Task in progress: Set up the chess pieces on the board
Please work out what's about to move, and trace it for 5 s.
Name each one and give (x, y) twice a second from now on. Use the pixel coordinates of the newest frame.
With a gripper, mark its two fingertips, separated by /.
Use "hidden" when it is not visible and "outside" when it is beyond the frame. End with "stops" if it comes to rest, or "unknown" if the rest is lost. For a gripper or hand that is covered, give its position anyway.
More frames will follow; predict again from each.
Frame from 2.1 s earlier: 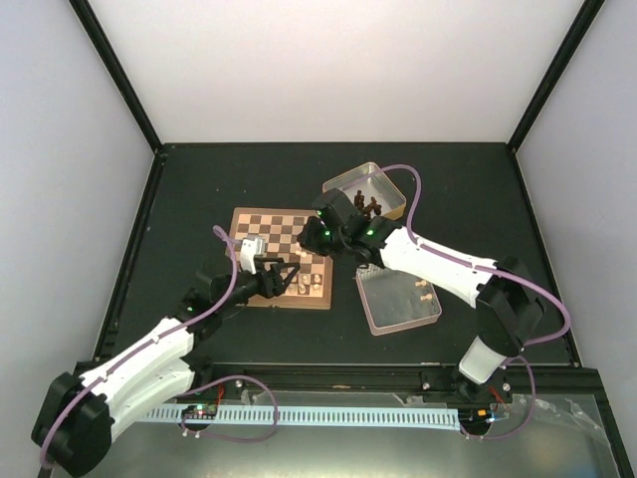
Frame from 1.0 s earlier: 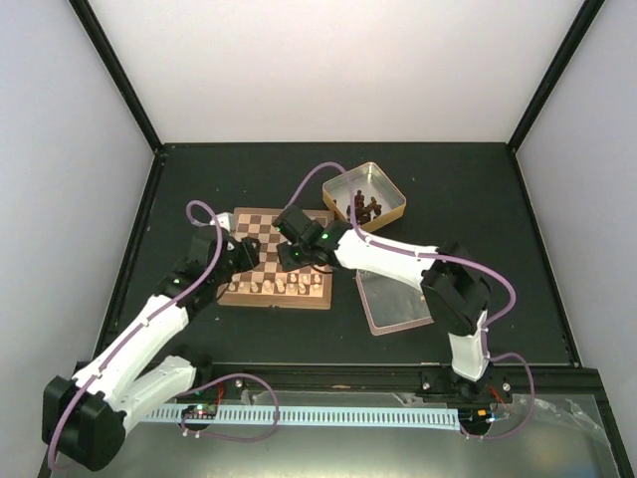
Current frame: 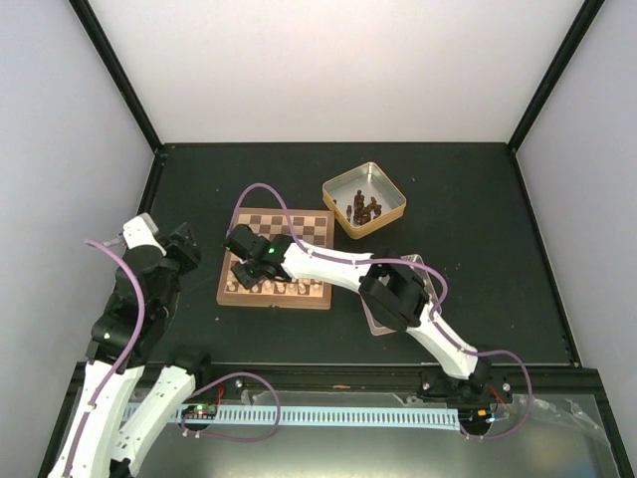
robot's left gripper: (166, 238)/(187, 226) (166, 240)/(188, 228) (167, 240)/(188, 228) (174, 239)/(197, 228) (192, 240)/(215, 231) (195, 239)/(218, 231) (210, 246)/(232, 237) (253, 256)/(271, 247) (276, 253)/(282, 249) (274, 252)/(276, 251) (252, 264)/(256, 263)
robot's right gripper: (245, 271)/(248, 269) (242, 273)/(246, 269) (240, 275)/(245, 271) (249, 262)/(259, 256) (288, 260)/(296, 254) (290, 266)/(297, 260) (290, 260)/(293, 258) (286, 250)/(288, 247) (279, 257)/(281, 254) (278, 257)/(284, 250) (299, 257)/(313, 248)

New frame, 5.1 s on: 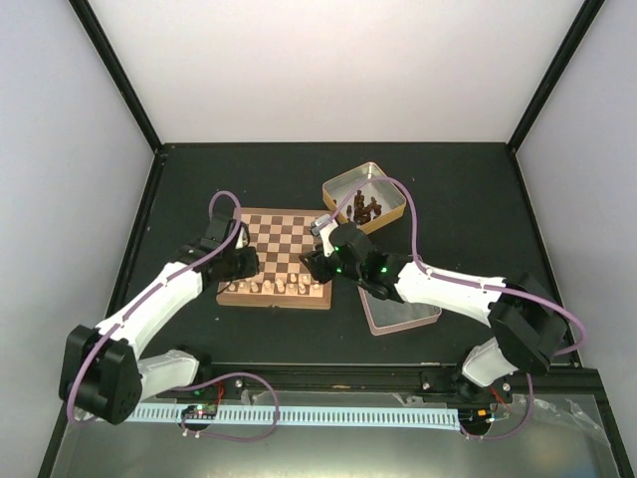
robot's left gripper: (252, 266)/(255, 265) (255, 272)/(259, 272) (256, 274)/(260, 274) (255, 272)/(263, 272) (255, 272)/(264, 272) (254, 273)/(262, 273) (256, 256)/(267, 256) (259, 240)/(272, 240) stops
robot's right gripper: (301, 257)/(315, 249) (312, 256)/(327, 250) (317, 252)/(333, 246) (323, 247)/(340, 242) (329, 247)/(346, 243) (331, 249)/(348, 244) (365, 249)/(379, 249) (408, 276)/(420, 279) (414, 281)/(425, 288) (420, 278)/(426, 283) (413, 282)/(414, 283)

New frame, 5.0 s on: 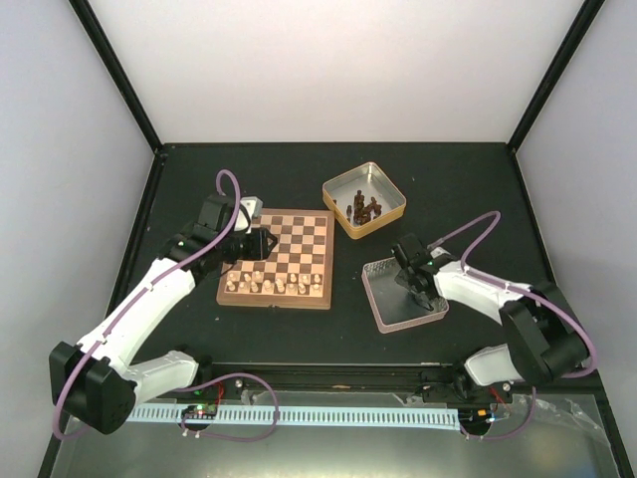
light wooden pawn: hidden hidden hidden hidden hidden (398, 284) (382, 275) (378, 272) (381, 265) (347, 249) hidden
robot's left gripper: (264, 242)/(276, 242) (265, 244)/(277, 243) (265, 245)/(277, 244) (265, 245)/(277, 245) (265, 245)/(277, 245) (270, 248)/(282, 248) (327, 265)/(344, 274) (371, 266)/(382, 275) (377, 267)/(380, 268) (347, 251)/(350, 253) (280, 262)/(283, 263)
robot's right gripper: (414, 282)/(416, 283) (395, 282)/(406, 286) (398, 277)/(406, 279) (398, 284)/(409, 286) (400, 279)/(410, 280) (400, 281)/(404, 282) (380, 260)/(382, 263) (378, 265)/(378, 269) (380, 260)/(380, 266) (397, 246)/(409, 260) (407, 254)/(424, 265)

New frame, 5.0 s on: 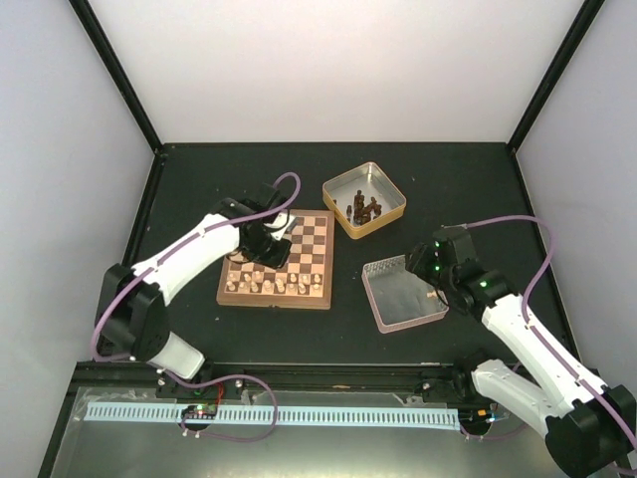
robot's left gripper: (279, 263)/(282, 263) (267, 267)/(270, 267) (266, 272)/(269, 272) (267, 273)/(270, 274) (266, 274)/(273, 276) (268, 252)/(282, 255) (277, 234)/(290, 236) (279, 235)/(292, 236) (278, 235)/(290, 237) (280, 236)/(292, 238) (284, 239)/(296, 241)
robot's right gripper: (407, 254)/(424, 265) (411, 255)/(428, 264) (413, 256)/(431, 265) (414, 257)/(432, 266) (415, 259)/(433, 268) (417, 273)/(436, 279) (422, 289)/(437, 293) (430, 287)/(441, 296) (433, 285)/(440, 291) (424, 280)/(425, 281) (408, 290)/(410, 291)

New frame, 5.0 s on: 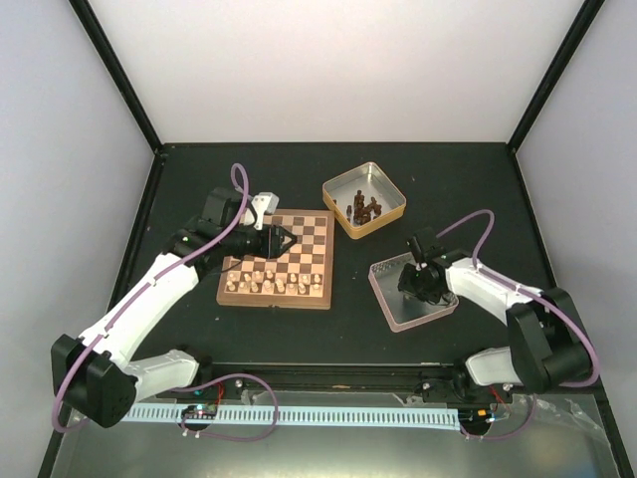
light wooden pawn: hidden (408, 288) (407, 286) (391, 275) (372, 270) (369, 269) (358, 264) (338, 256) hidden hidden hidden
robot's left gripper: (284, 239)/(296, 240) (285, 239)/(297, 241) (286, 238)/(298, 239) (302, 246)/(317, 252) (353, 265)/(366, 274) (367, 270)/(371, 273) (366, 268)/(369, 270) (309, 259)/(311, 260) (280, 267)/(283, 268) (279, 273)/(282, 274) (278, 277)/(281, 278)
robot's right gripper: (408, 290)/(409, 291) (407, 282)/(414, 284) (409, 279)/(413, 280) (399, 274)/(403, 276) (371, 266)/(373, 269) (368, 266)/(369, 269) (368, 261)/(375, 273) (385, 250)/(398, 262) (388, 255)/(403, 266) stops

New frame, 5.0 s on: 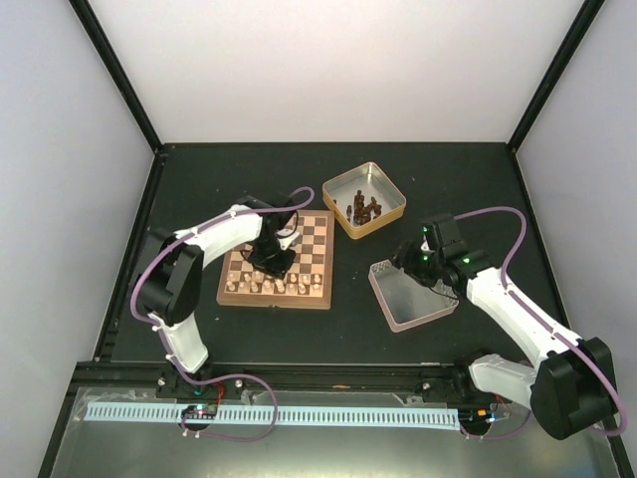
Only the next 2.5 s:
robot's left gripper: (278, 277)/(281, 278) (276, 277)/(284, 279) (277, 267)/(287, 271) (255, 219)/(276, 224) (184, 231)/(227, 240) (138, 254)/(184, 257)
robot's right gripper: (390, 257)/(405, 268) (391, 258)/(407, 269) (393, 257)/(408, 268) (399, 252)/(417, 261) (414, 233)/(449, 240) (474, 230)/(517, 237)

